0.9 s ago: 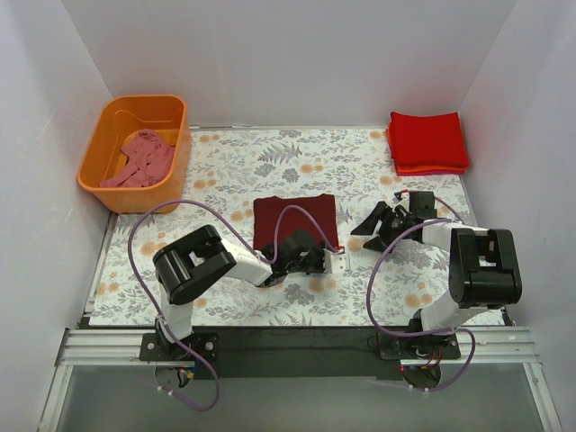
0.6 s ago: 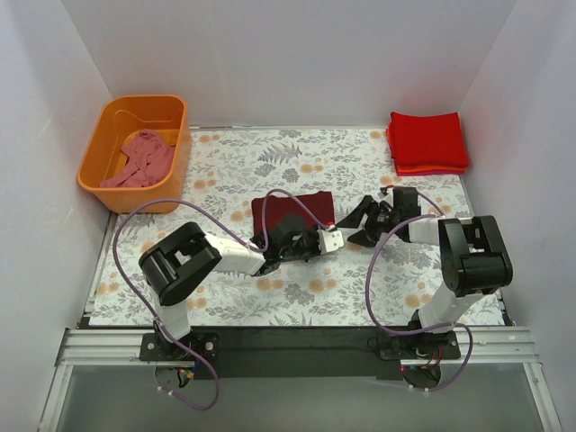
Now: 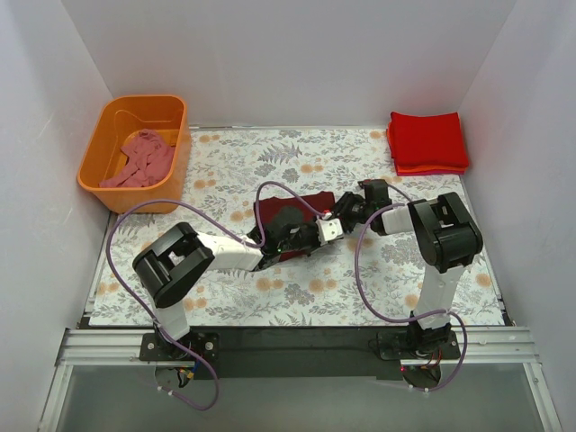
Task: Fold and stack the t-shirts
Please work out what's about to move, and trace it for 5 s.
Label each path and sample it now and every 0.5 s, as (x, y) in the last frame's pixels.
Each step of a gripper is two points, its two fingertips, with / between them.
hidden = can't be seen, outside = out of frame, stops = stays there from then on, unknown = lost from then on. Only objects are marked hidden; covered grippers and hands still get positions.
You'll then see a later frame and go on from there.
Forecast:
dark red folded t-shirt: (296, 224) (312, 209) (361, 171) (376, 153) (389, 139) (394, 128) (396, 120) (403, 119) (411, 123) (417, 129) (424, 135)
robot's left gripper: (338, 247)/(338, 247) (328, 242)/(335, 249) (304, 257)/(318, 264) (294, 261)/(315, 270) (292, 262)/(313, 272) (291, 263)/(313, 272) (291, 263)/(313, 273) (290, 263)/(312, 274) (291, 263)/(313, 273) (293, 263)/(315, 274) (292, 245)/(315, 250)
robot's right gripper: (318, 217)/(322, 223) (330, 187)/(330, 187) (378, 151)/(378, 150) (391, 134)/(392, 134) (397, 116)/(397, 116) (399, 108)/(400, 108) (403, 97)/(404, 96) (413, 97)/(414, 96) (423, 99)/(424, 99) (438, 108)/(438, 108) (440, 110)/(471, 102)

